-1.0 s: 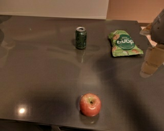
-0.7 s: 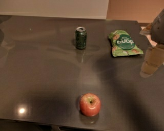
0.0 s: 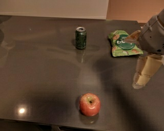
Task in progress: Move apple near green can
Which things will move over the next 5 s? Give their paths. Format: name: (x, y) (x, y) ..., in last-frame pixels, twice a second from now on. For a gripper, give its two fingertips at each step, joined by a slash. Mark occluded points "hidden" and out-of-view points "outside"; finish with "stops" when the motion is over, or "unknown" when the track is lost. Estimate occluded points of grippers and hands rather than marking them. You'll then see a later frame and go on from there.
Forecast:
red apple: (90, 105) (90, 105) (90, 105) (90, 105) (90, 105) (90, 105) (90, 106) (91, 98) (92, 79) (89, 60) (87, 53)
robot gripper: (124, 40)/(136, 87) (110, 52)/(126, 102) (96, 64)/(116, 117) (90, 71)/(109, 125) (86, 78)/(105, 130) (84, 83)/(101, 128) (84, 94)/(93, 119) (86, 87)/(94, 110) (89, 69)/(94, 89) (87, 54)/(89, 69) (86, 47)/(86, 60)

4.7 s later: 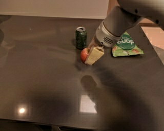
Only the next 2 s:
red apple: (88, 56) (86, 51) (86, 49) (87, 49) (88, 48)
robot gripper: (87, 50)/(88, 64) (85, 45)/(85, 58) (86, 44)/(84, 55) (87, 43)/(85, 54) (88, 43)/(86, 54)

